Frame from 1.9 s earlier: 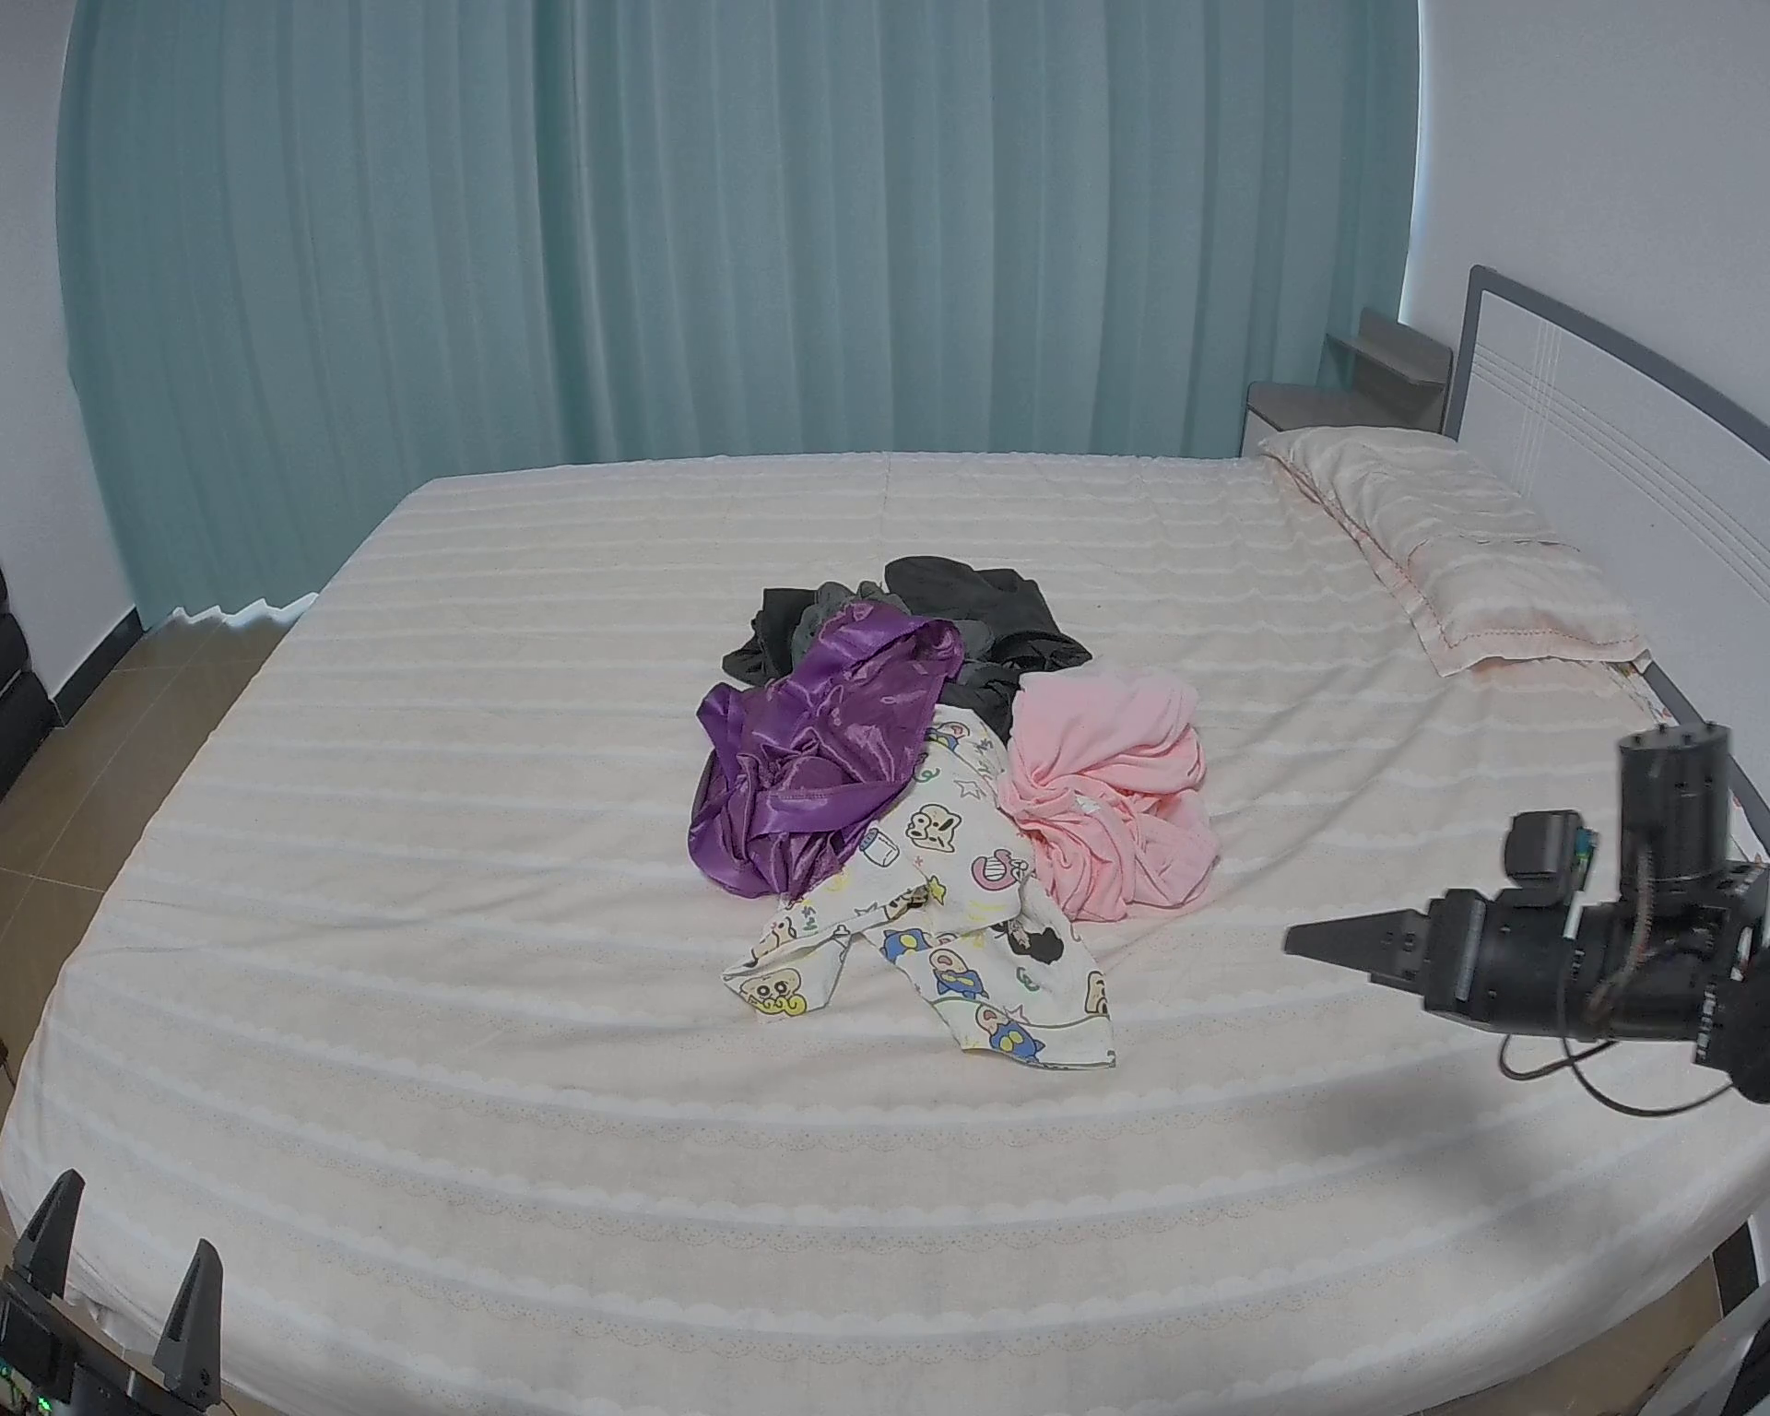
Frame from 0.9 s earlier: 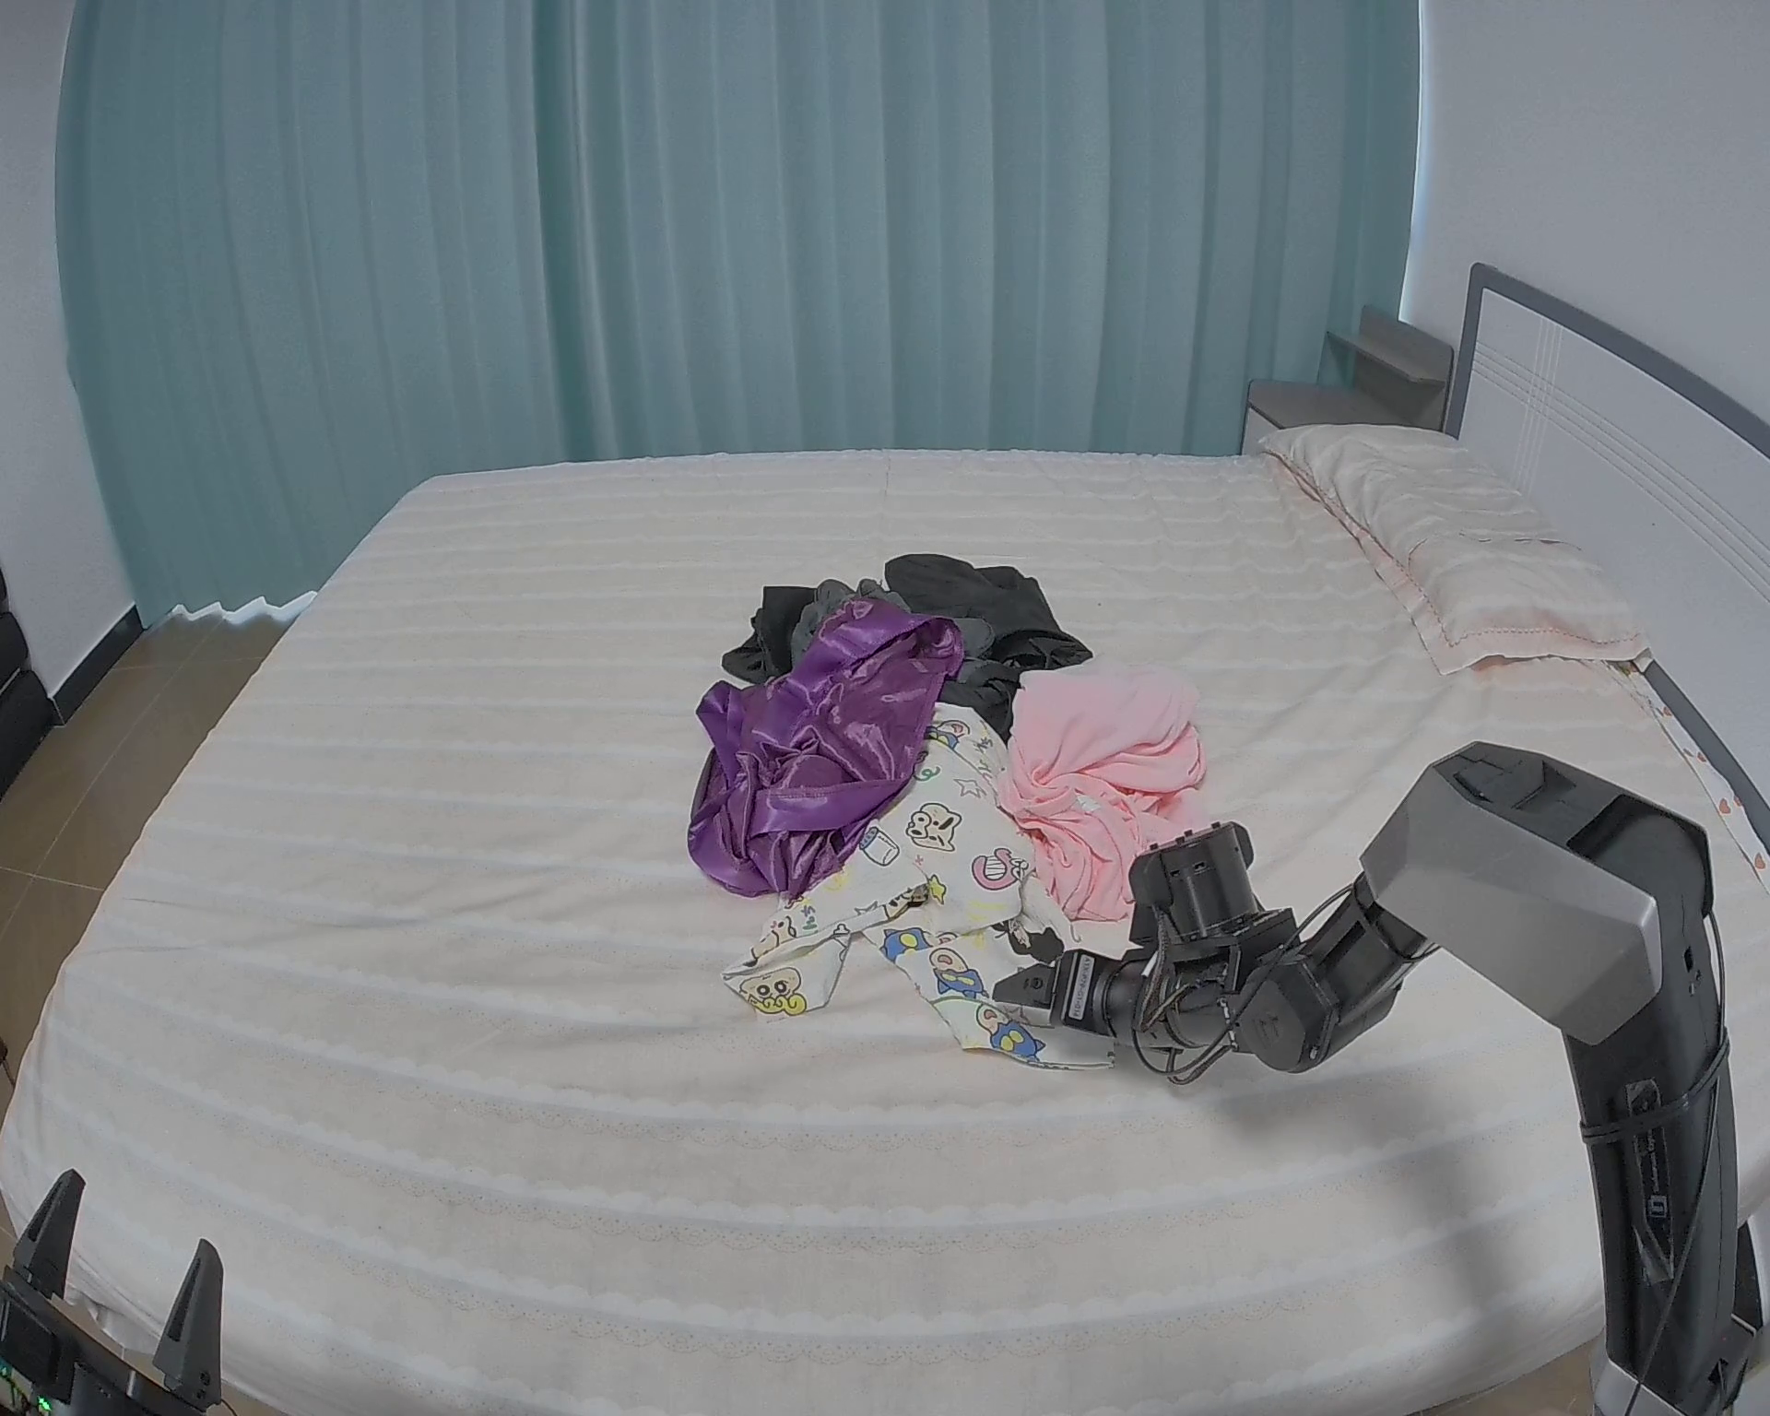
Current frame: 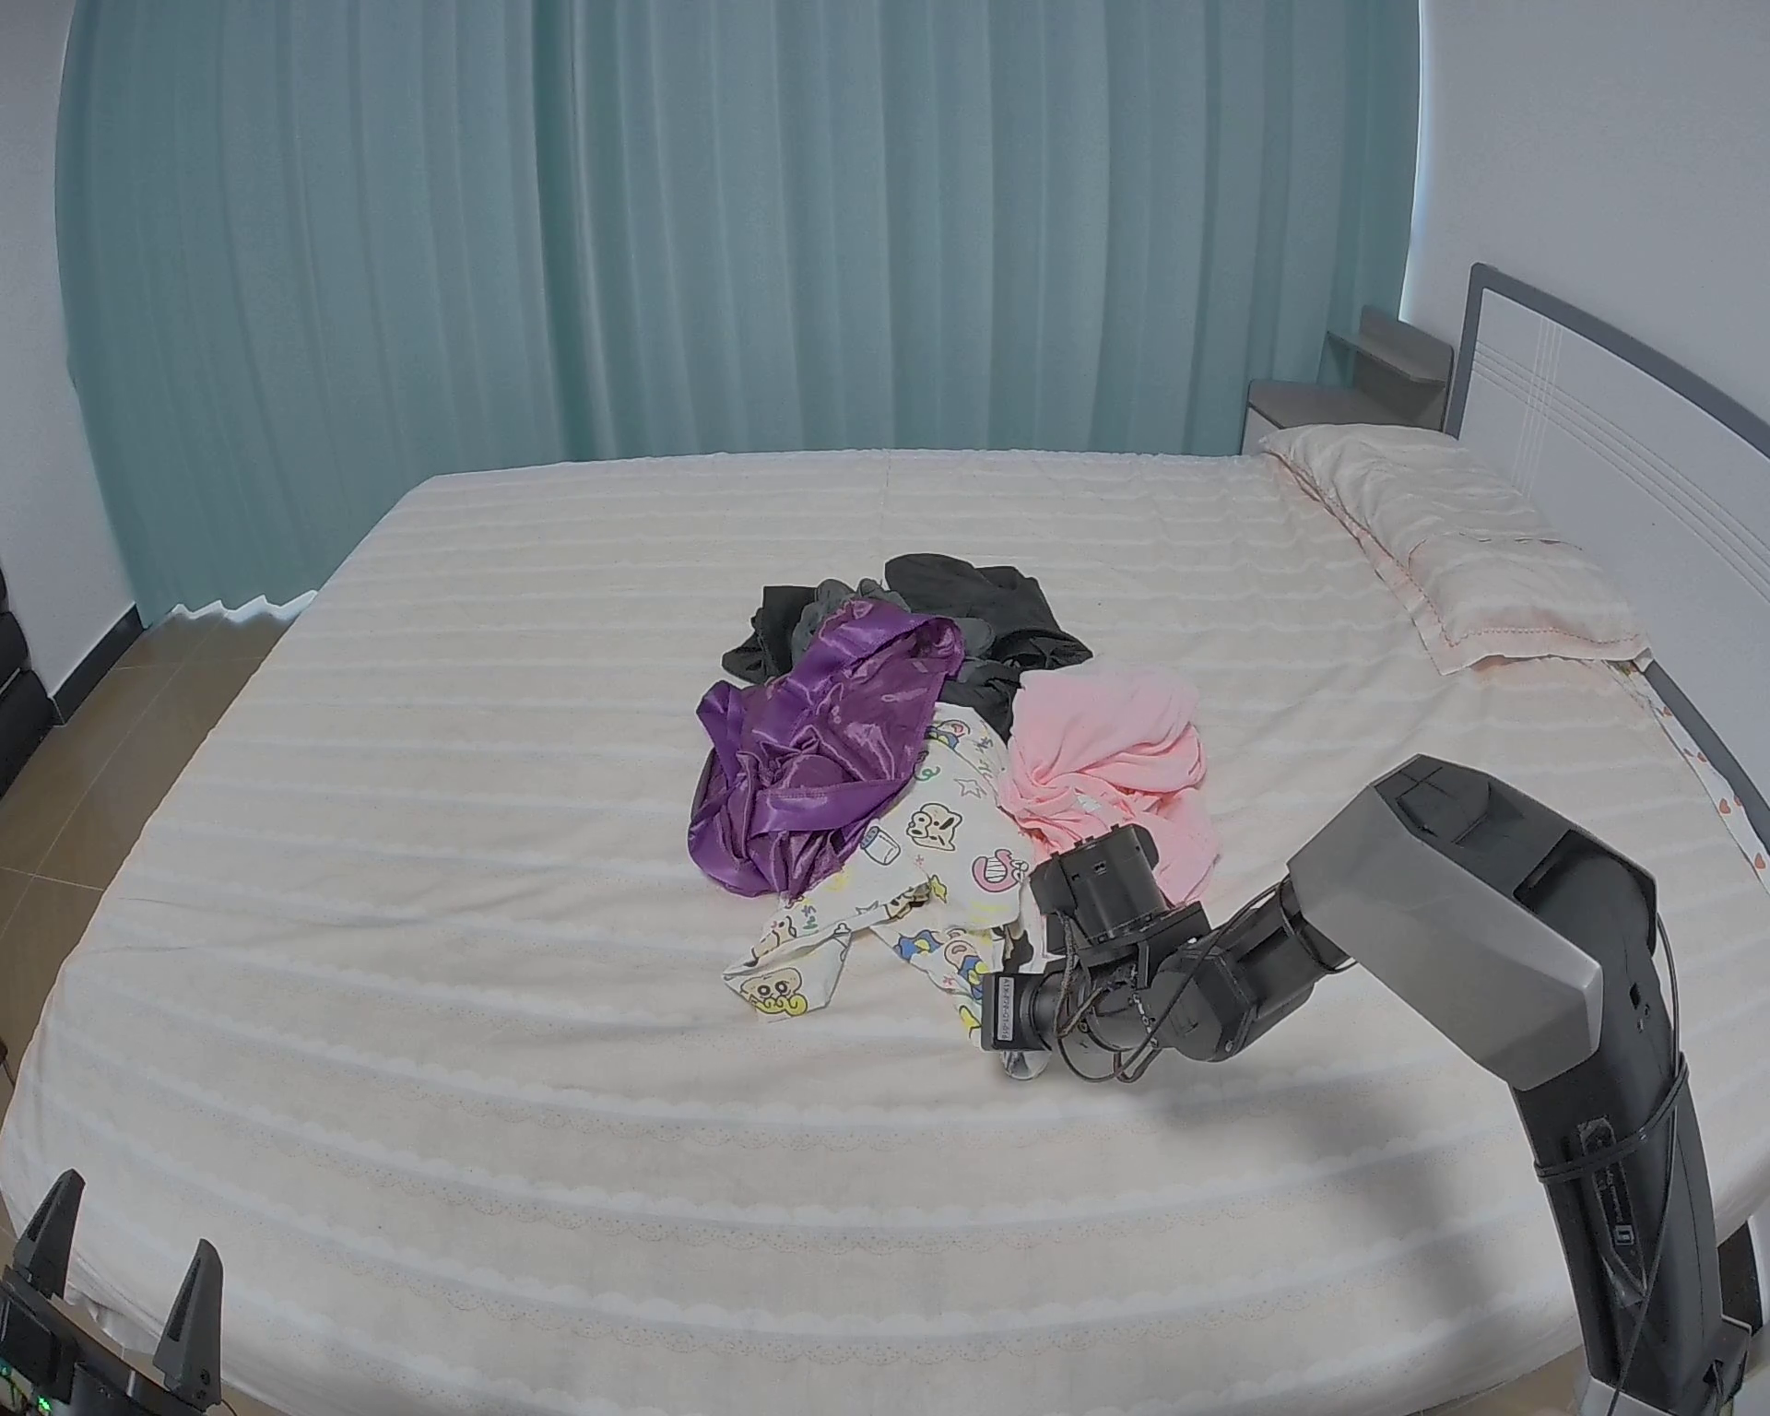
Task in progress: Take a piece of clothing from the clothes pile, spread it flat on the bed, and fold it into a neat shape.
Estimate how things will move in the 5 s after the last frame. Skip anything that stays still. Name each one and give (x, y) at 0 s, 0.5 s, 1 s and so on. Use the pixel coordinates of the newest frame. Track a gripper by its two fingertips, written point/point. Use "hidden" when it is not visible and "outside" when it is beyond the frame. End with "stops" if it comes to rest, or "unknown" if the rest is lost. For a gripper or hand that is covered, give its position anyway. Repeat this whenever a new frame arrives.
white cartoon-print pajama shirt: (929, 888) (951, 890) (1006, 911) (1061, 957) (1075, 987) (1074, 984) (1073, 982) (1086, 974) (1102, 963) (1078, 877) (1008, 776)
robot's left gripper: (83, 1179)/(208, 1246) (83, 1179)/(208, 1246) (82, 1178)/(210, 1247) (33, 1058)/(155, 1179) (286, 981)/(417, 1110) (590, 1015)/(733, 1106) (771, 1073)/(906, 1137) (774, 1004)/(896, 1041) (799, 990)/(805, 991) (690, 698)/(697, 697) (509, 513)/(516, 510)
robot's right gripper: (1001, 1019)/(1007, 1020) (1074, 1037)/(1080, 1038) (1215, 1063)/(1220, 1063) (1359, 1018)/(1360, 1016) (1367, 982)/(1367, 980) (1340, 961)/(1341, 959) (1323, 941)/(1324, 939) (1325, 928)/(1326, 927) (1362, 893)/(1364, 894) (1431, 652)/(1434, 656) (1495, 482)/(1497, 488)

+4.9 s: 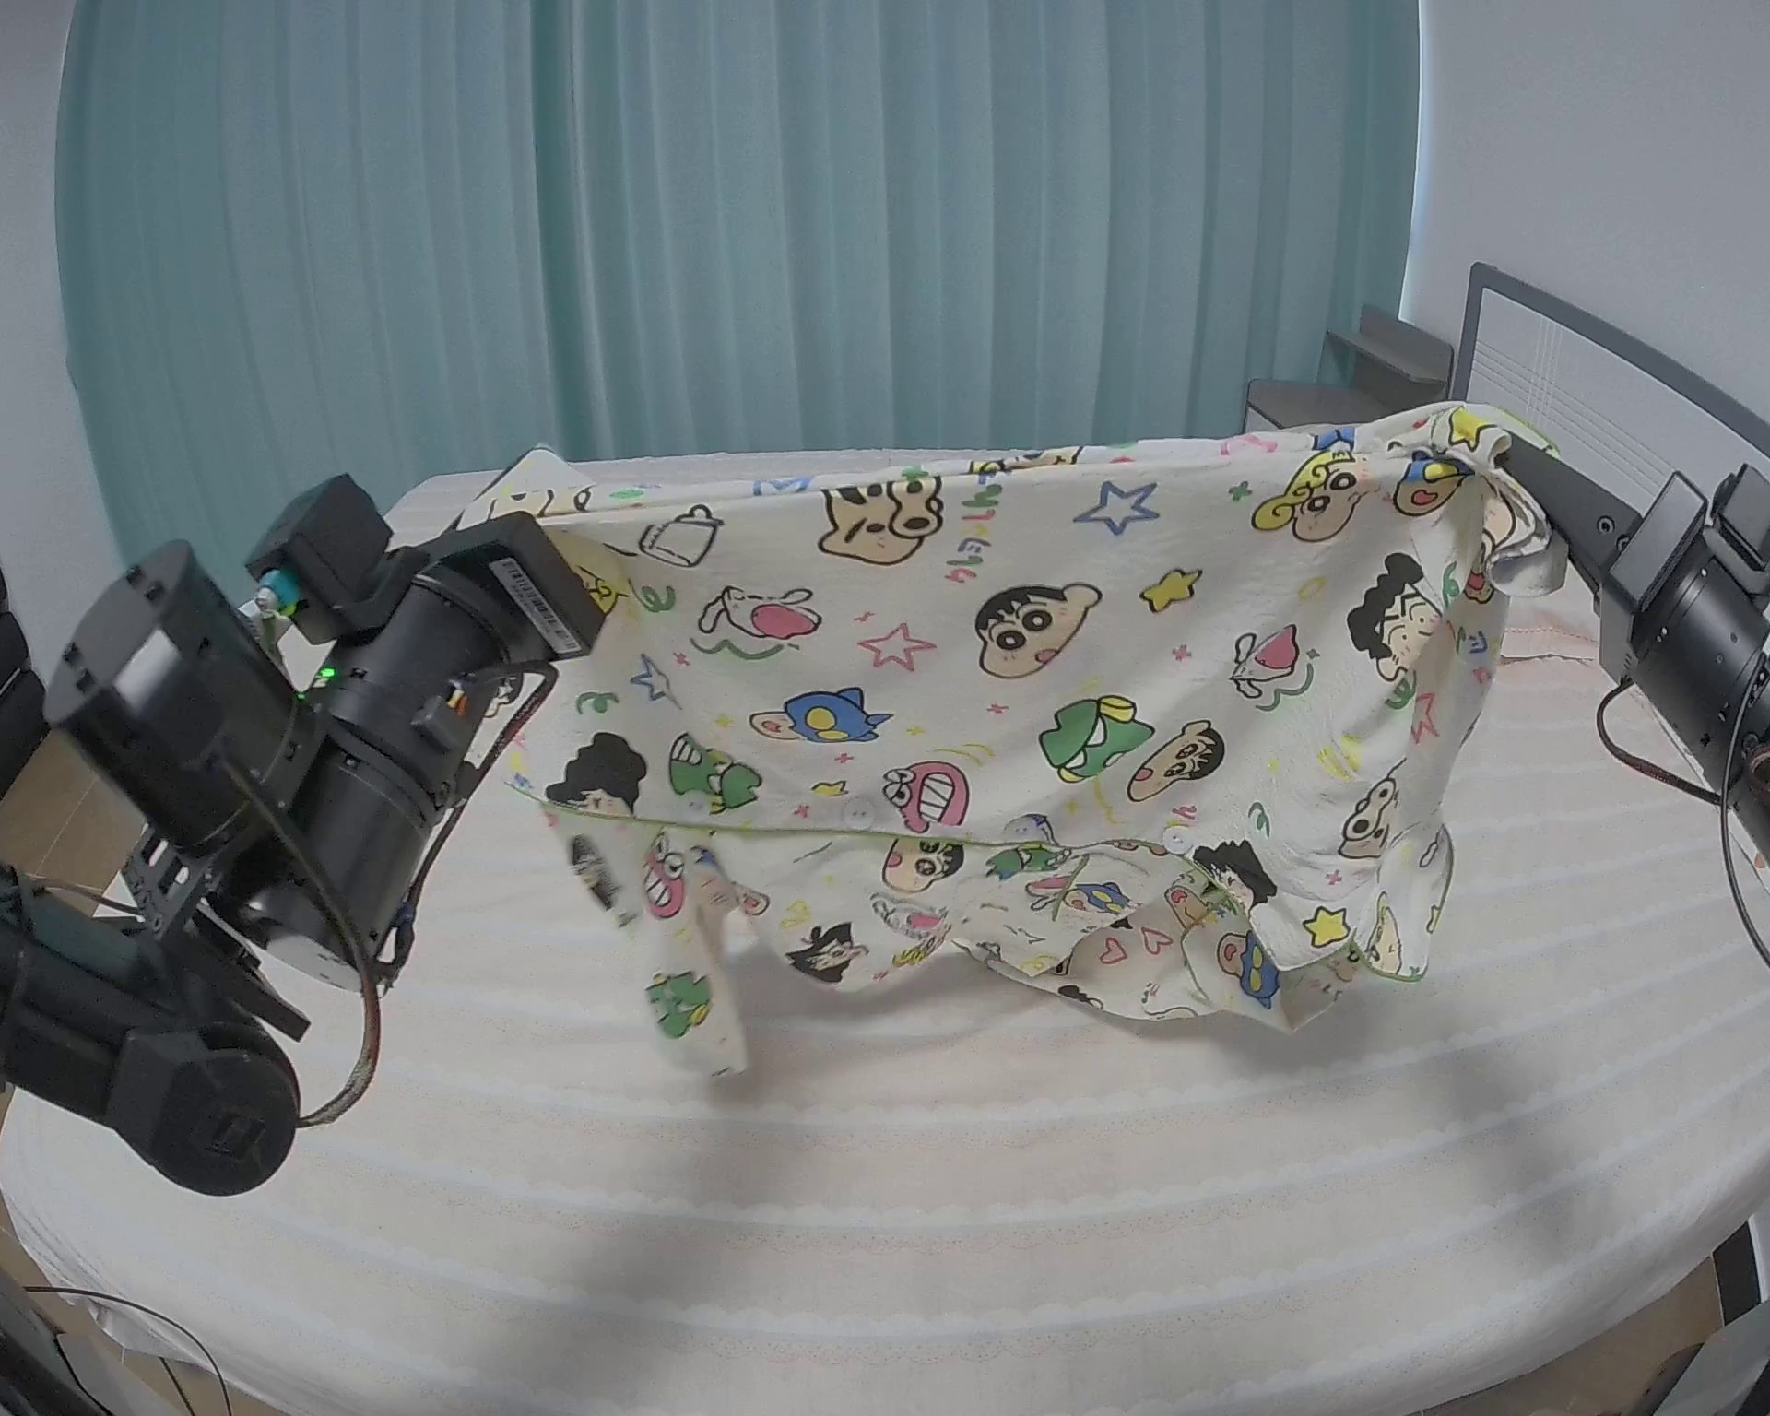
white cartoon-print pajama shirt: (1009, 716) (1001, 1012) (1018, 1070) (1018, 1027) (1018, 992) (1018, 991) (1018, 998) (1021, 1012) stops
robot's left gripper: (519, 473)/(527, 470) (573, 797)/(579, 794) (590, 897)/(596, 896) (563, 889)/(570, 887) (550, 873)/(557, 871) (537, 862)/(544, 860) stops
robot's right gripper: (1501, 443)/(1503, 449) (1360, 802)/(1362, 807) (1341, 874)/(1343, 878) (1377, 852)/(1378, 857) (1395, 839)/(1395, 843) (1394, 839)/(1395, 844) (1392, 842)/(1393, 846) (1390, 845)/(1391, 849) (1391, 844)/(1391, 848) (1391, 844)/(1392, 848) (1427, 801)/(1427, 805)

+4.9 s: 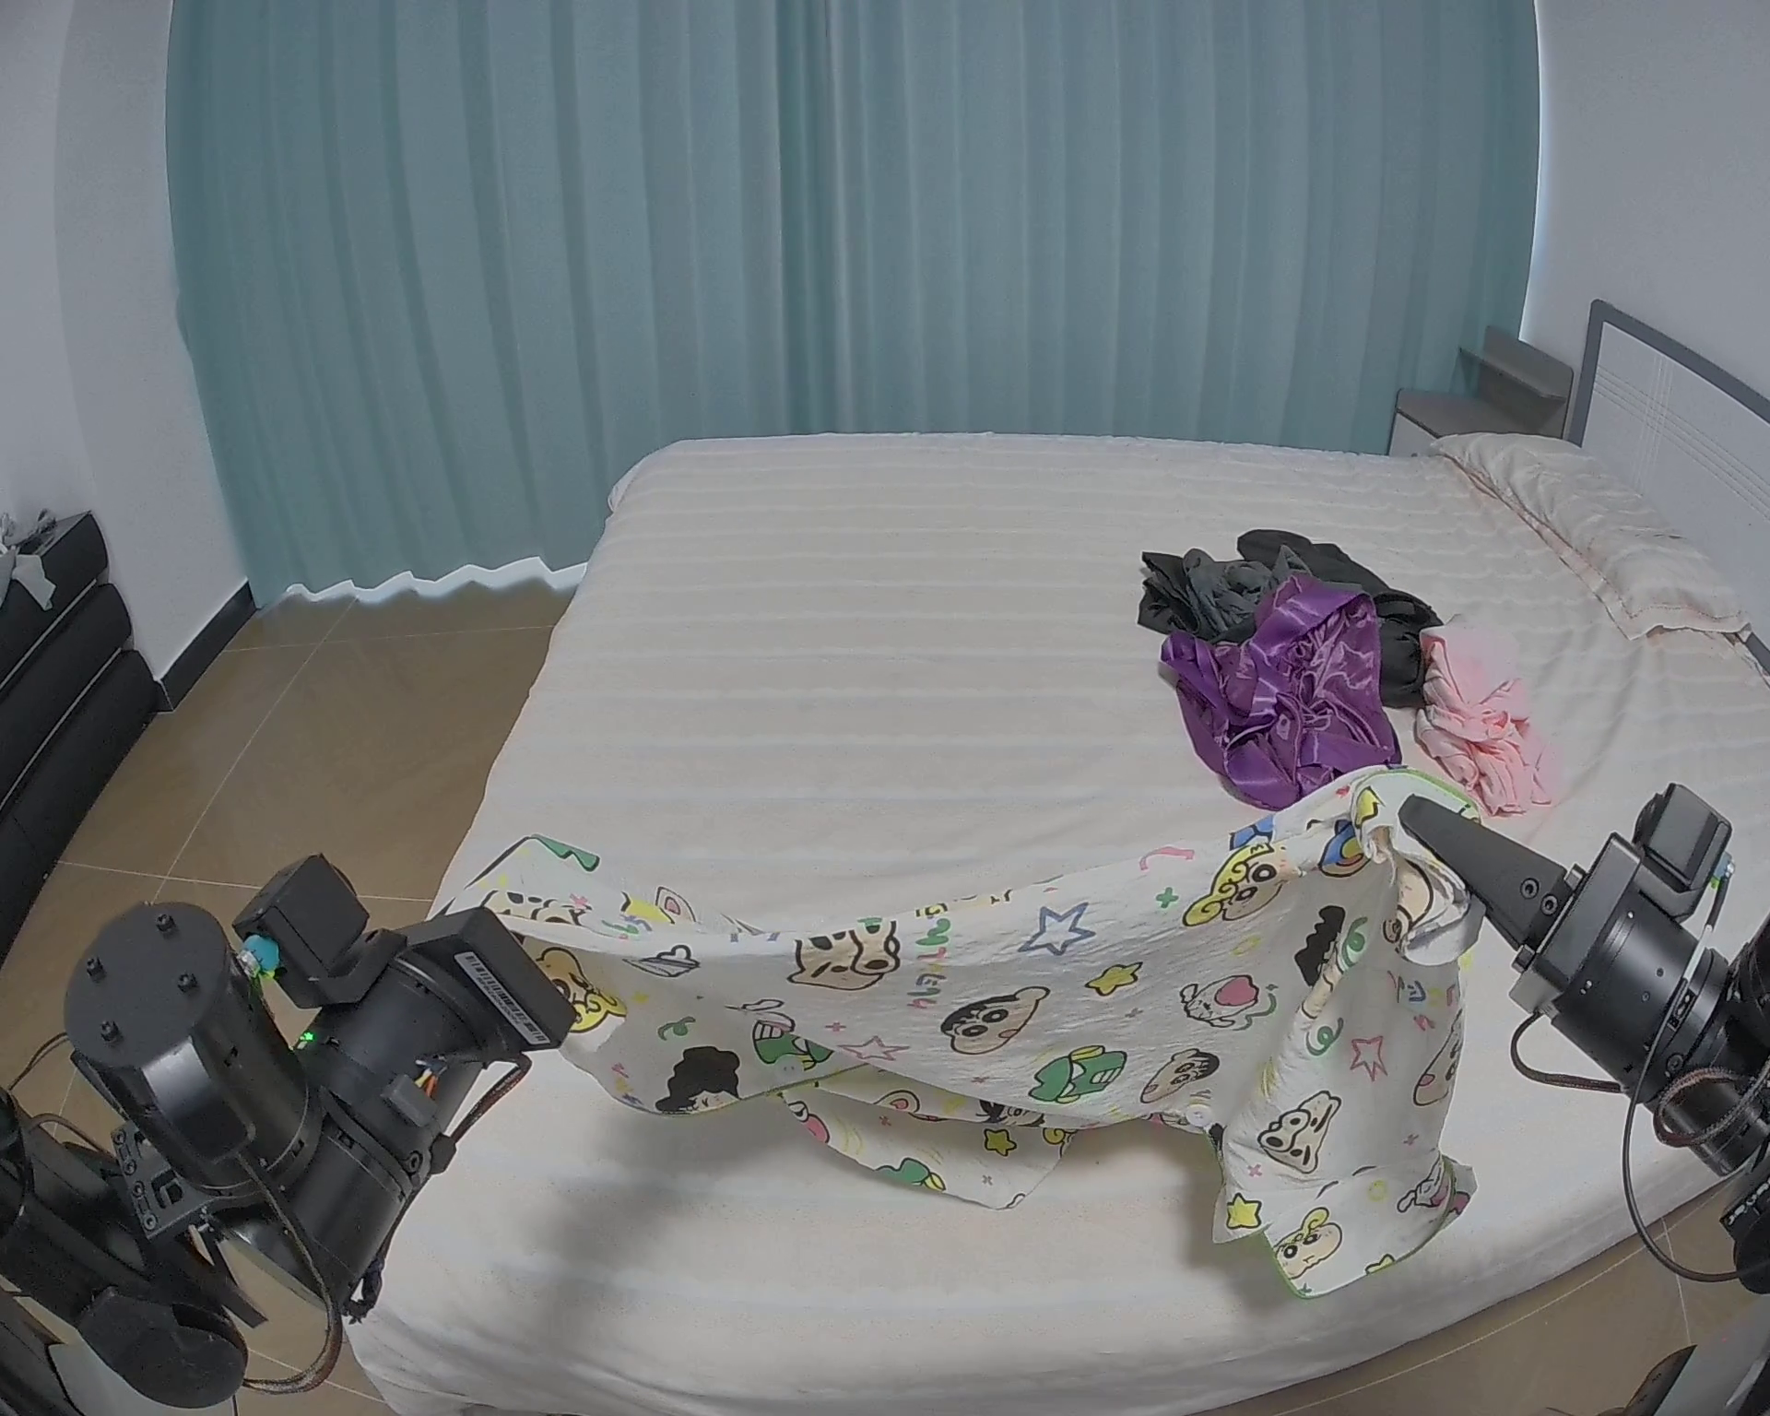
white cartoon-print pajama shirt: (1029, 1026) (1034, 990) (1079, 935) (1053, 923) (1028, 912) (1017, 935) (1016, 982) (1015, 1029) (1013, 1052) stops
robot's left gripper: (526, 859)/(533, 857) (473, 826)/(480, 825) (351, 702)/(357, 700) (392, 688)/(399, 687) (520, 648)/(527, 645) (583, 635)/(590, 632) (639, 702)/(645, 701) (662, 765)/(667, 763) (605, 800)/(706, 774) (569, 798)/(670, 767) (543, 760)/(647, 717)
robot's right gripper: (1417, 804)/(1418, 808) (1537, 814)/(1536, 816) outside outside (1558, 580)/(1559, 585) (1466, 564)/(1469, 569) (1370, 628)/(1374, 632) (1311, 699)/(1315, 703) (1228, 656)/(1286, 729) (1275, 683)/(1318, 767) (1330, 699)/(1364, 791)

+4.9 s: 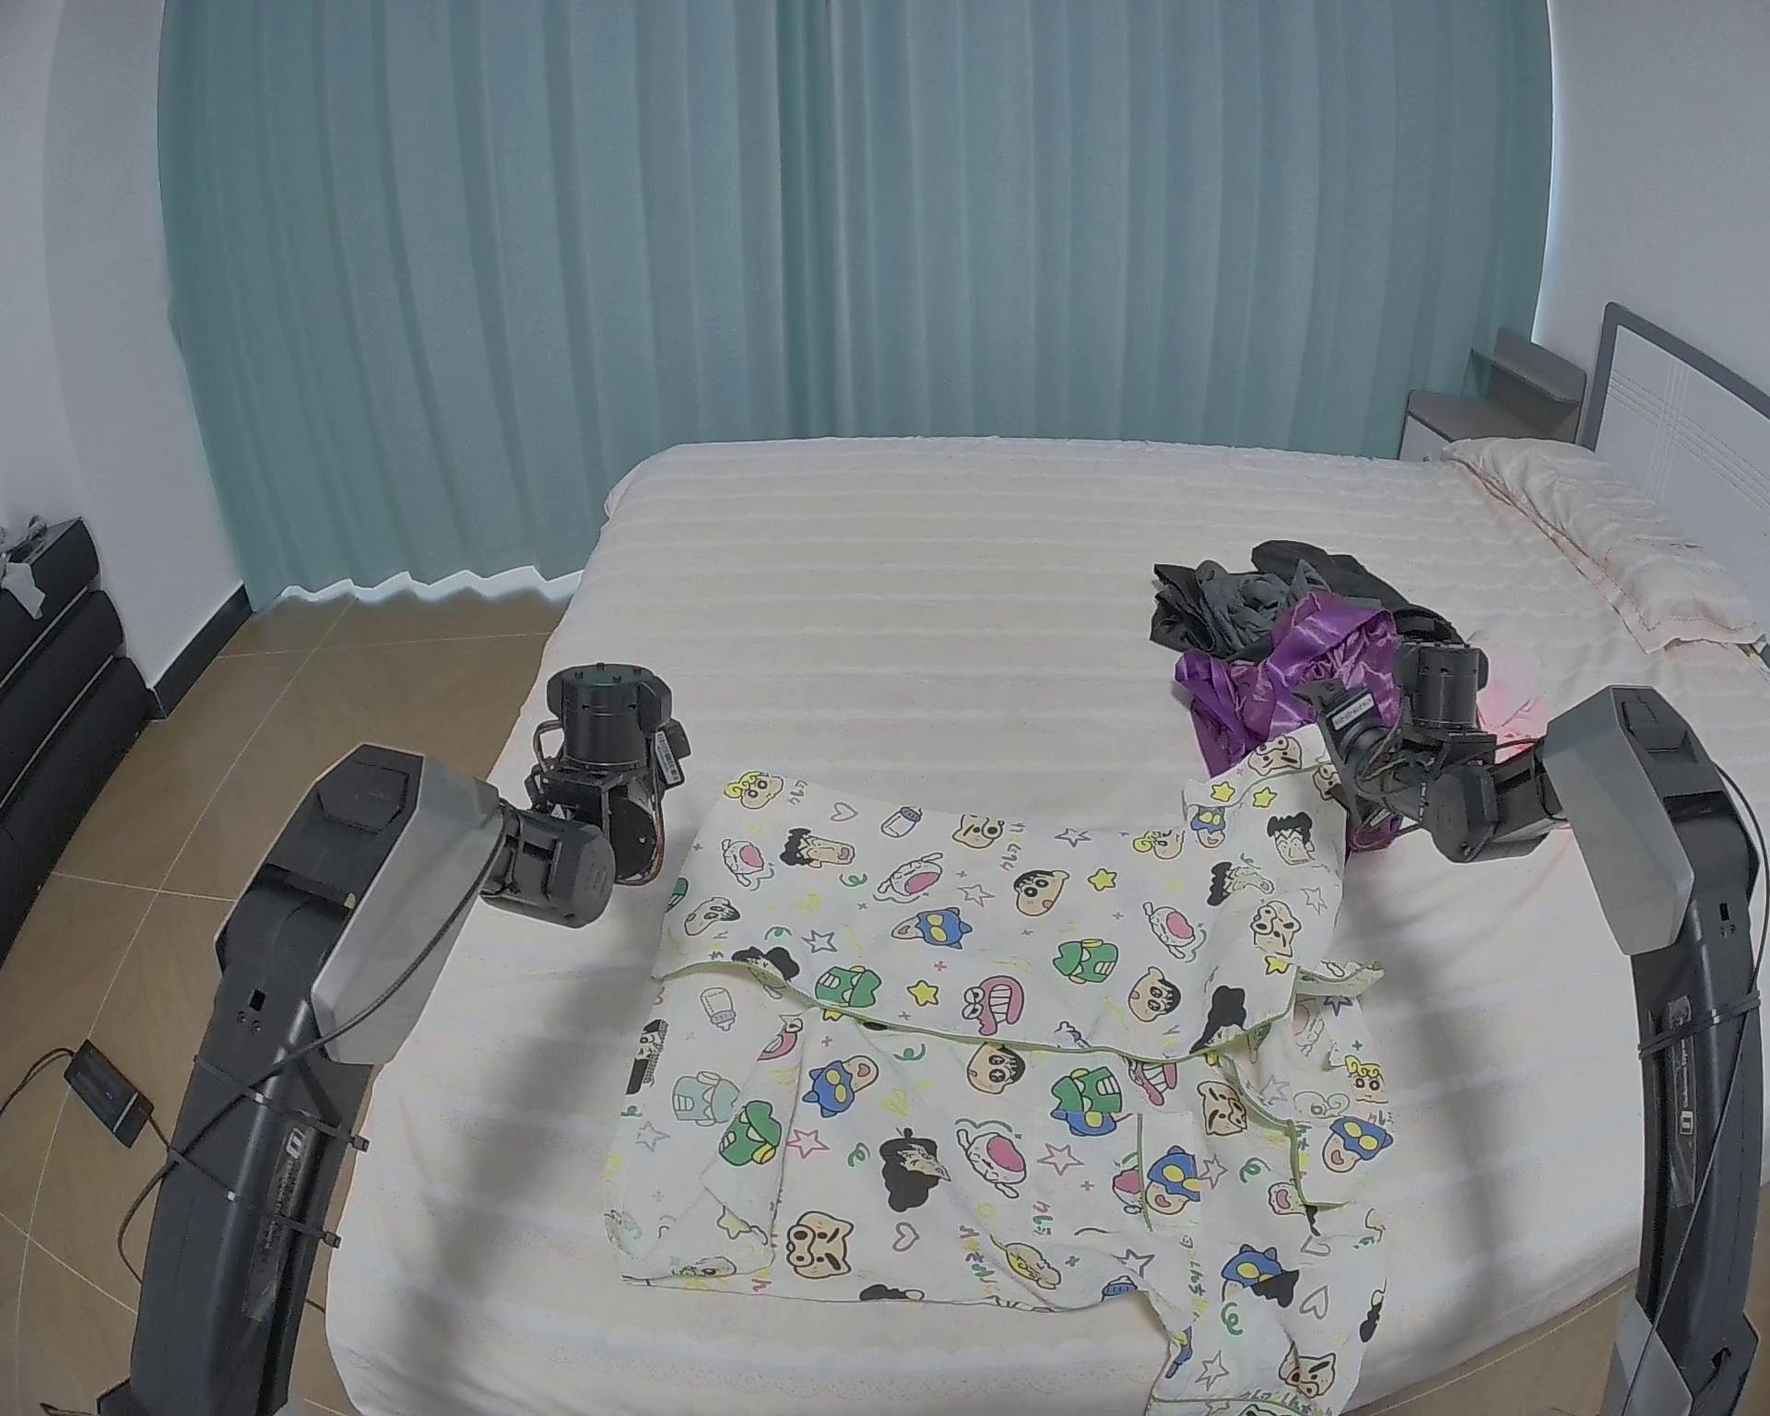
robot's left gripper: (550, 765)/(653, 725) (531, 779)/(637, 722) (500, 917)/(598, 827) (476, 962)/(558, 846) (473, 959)/(554, 842) (478, 953)/(558, 837) (480, 955)/(560, 840) (480, 960)/(562, 846) (482, 962)/(562, 847) (483, 965)/(564, 851) (492, 977)/(573, 864)
robot's right gripper: (1310, 697)/(1344, 789) (1383, 783)/(1424, 875) (1373, 977)/(1434, 1031) (1333, 1056)/(1402, 1080) (1319, 922)/(1388, 966) (1294, 856)/(1360, 913) (1318, 832)/(1383, 899) (1181, 917)/(1262, 970) (1178, 938)/(1261, 990) (1204, 989)/(1291, 1030) (1120, 911)/(1206, 954)

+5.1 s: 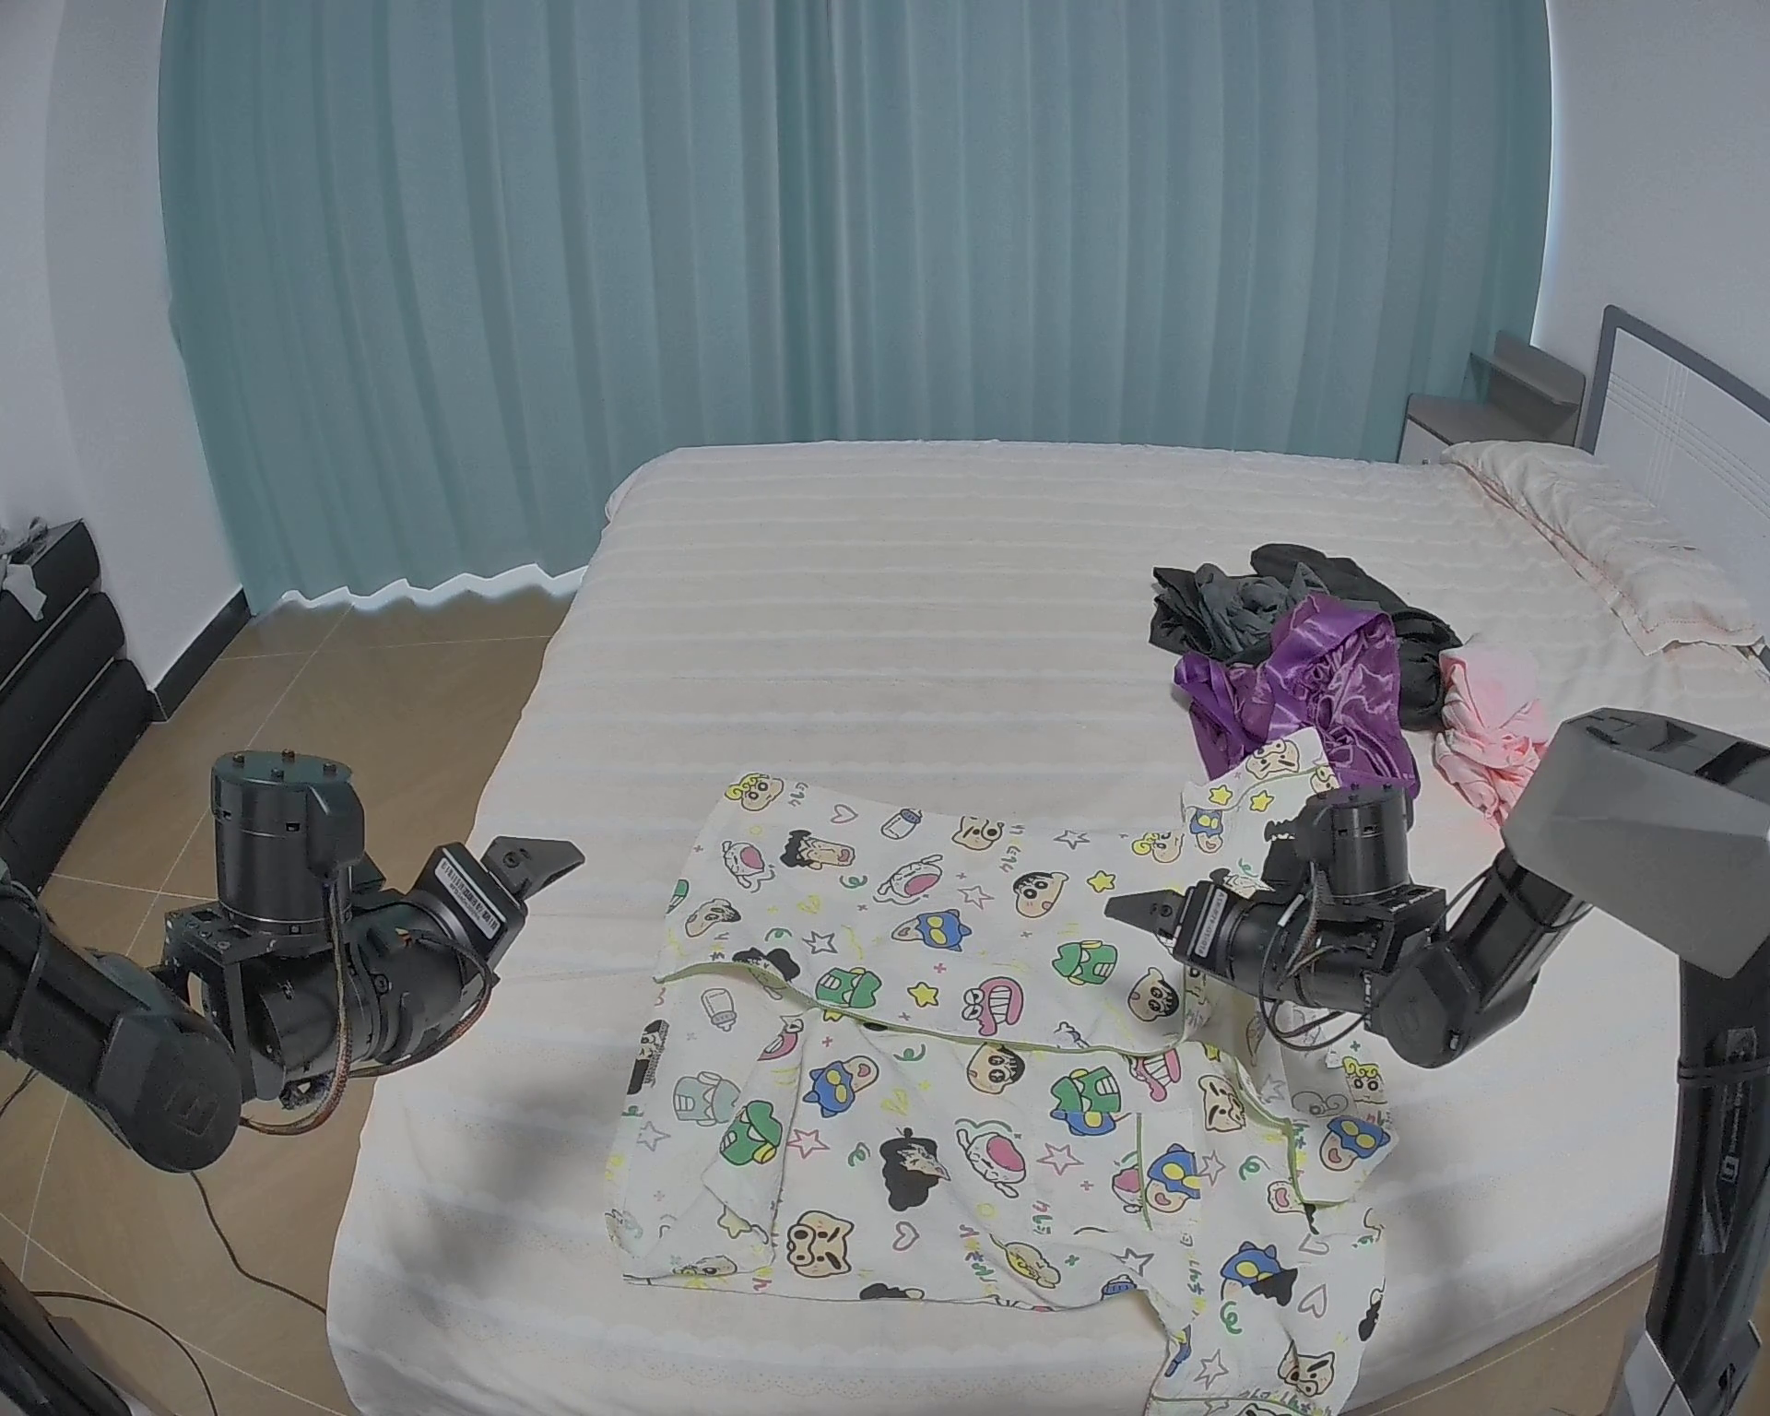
robot's left gripper: (494, 979)/(575, 866) (503, 994)/(584, 885) (505, 998)/(587, 889) (522, 1007)/(605, 898) (520, 1003)/(603, 892) (521, 1007)/(605, 897) (544, 1038)/(635, 934) (582, 1123)/(688, 1036) (674, 1200)/(777, 1106) (711, 1185)/(816, 1096) (740, 1149)/(771, 1124)
robot's right gripper: (1109, 904)/(1195, 947) (1105, 905)/(1187, 959) (1226, 944)/(1307, 996) (1331, 1024)/(1408, 1043) (1302, 1022)/(1339, 1031) (1379, 1045)/(1382, 1046) (1463, 1055)/(1466, 1056) (1449, 1030)/(1507, 1059) (1477, 985)/(1524, 1060) (1459, 958)/(1492, 1049) (1456, 958)/(1486, 1053)

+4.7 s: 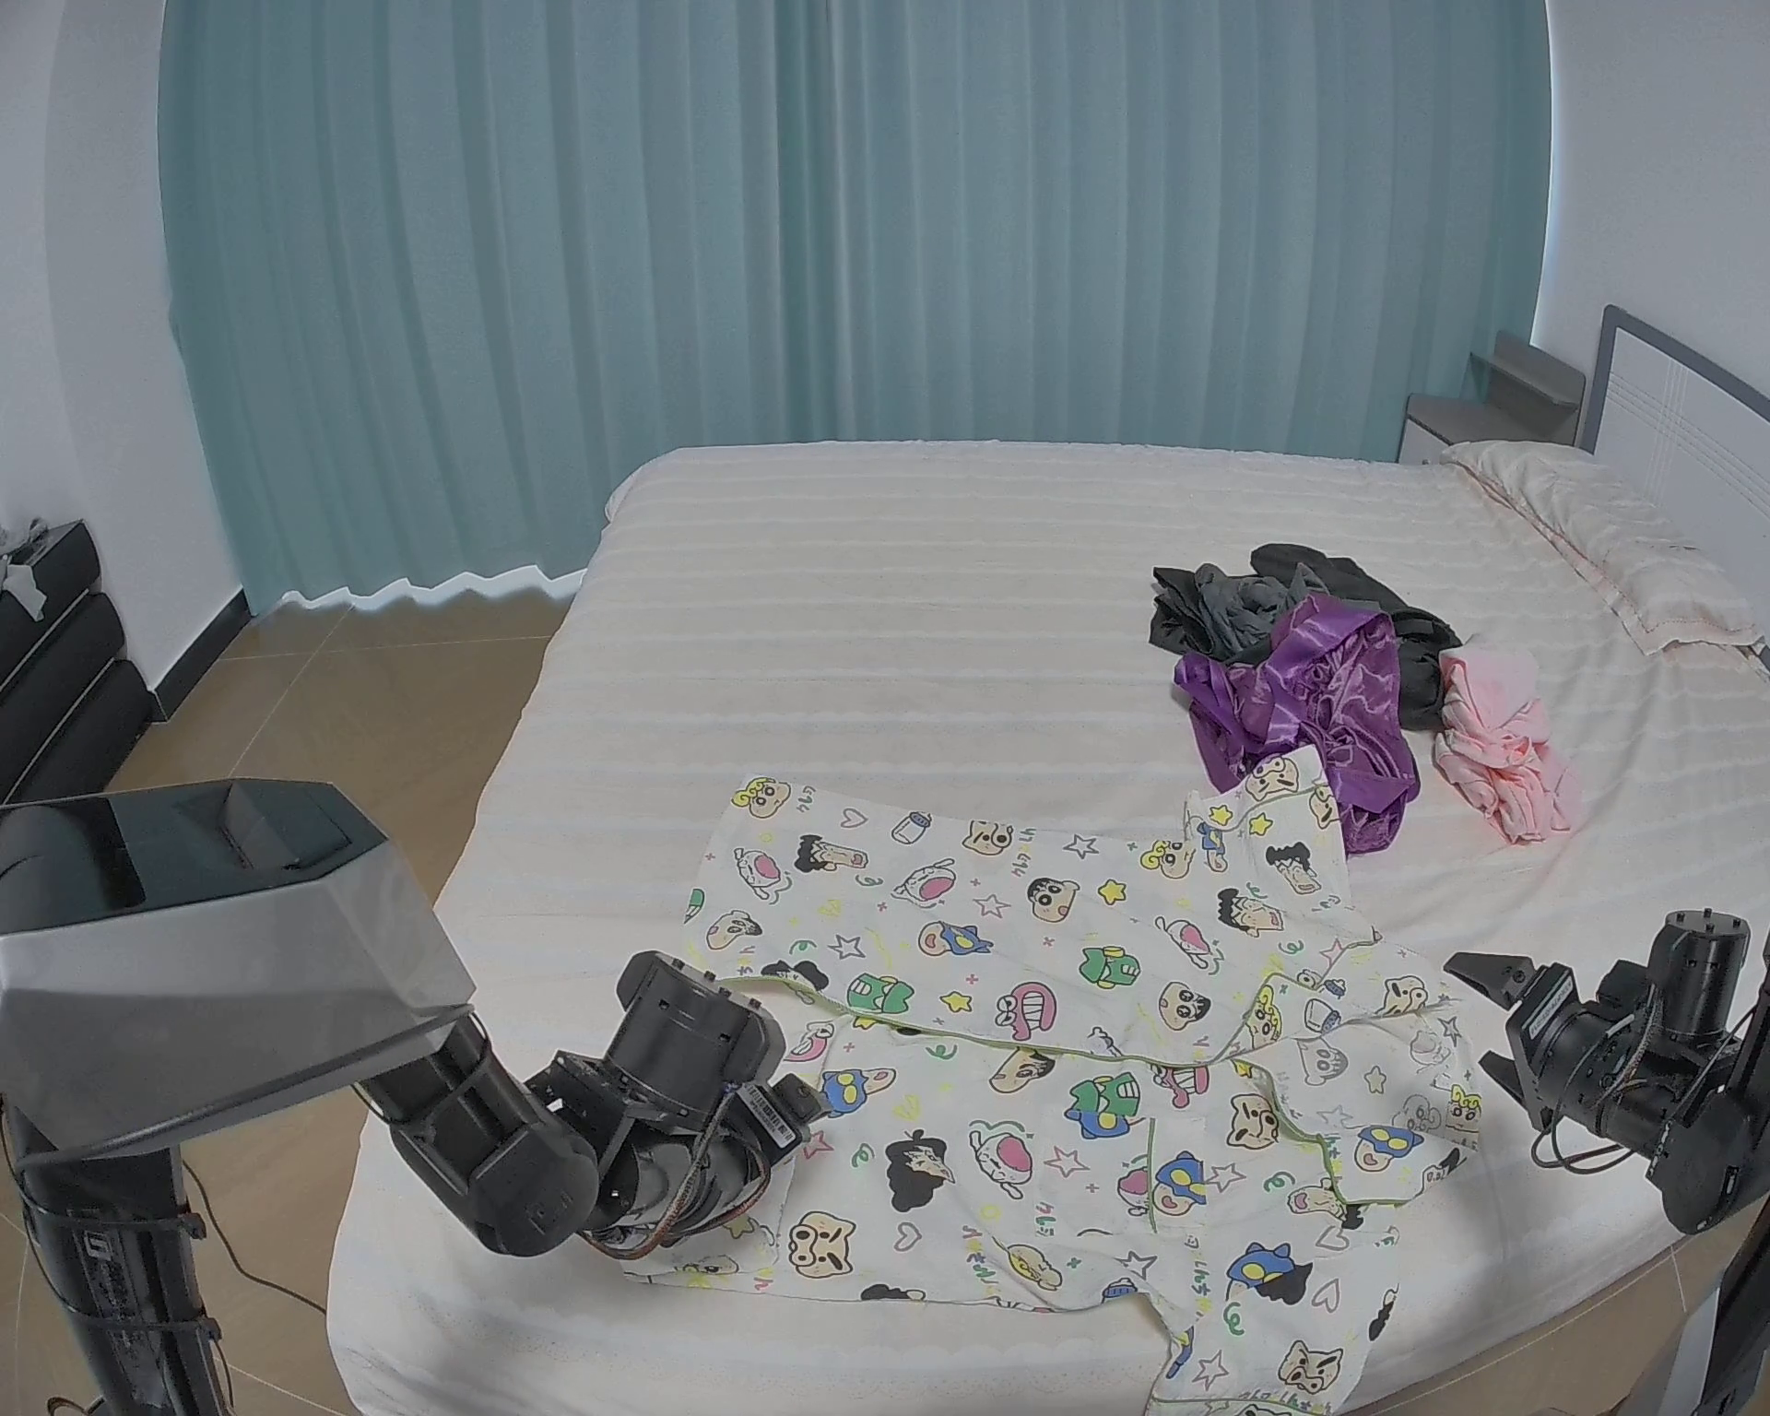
white cartoon-print pajama shirt: (1045, 1065) (1044, 1065) (1043, 1065) (1040, 1065) (1037, 1065) (1036, 1043) (1033, 1009) (1028, 961) stops
robot's left gripper: (710, 1199)/(818, 1114) (739, 1134)/(743, 1130) (691, 1058)/(696, 1055) (672, 1021)/(676, 1018) (574, 1044)/(669, 979) (535, 1135)/(623, 1046) (541, 1212)/(629, 1121) (585, 1188)/(685, 1106) (629, 1130)/(729, 1052) (670, 1094)/(680, 1088) (634, 1057)/(638, 1054)
robot's right gripper: (1454, 963)/(1485, 1056) (1456, 957)/(1486, 1052) (1454, 954)/(1485, 1049) (1456, 951)/(1486, 1046) (1451, 977)/(1488, 1067) (1429, 1033)/(1480, 1113) (1398, 1087)/(1463, 1157) (1389, 1099)/(1456, 1165) (1383, 1102)/(1452, 1167) (1375, 1110)/(1445, 1173) (1329, 1128)/(1407, 1176)

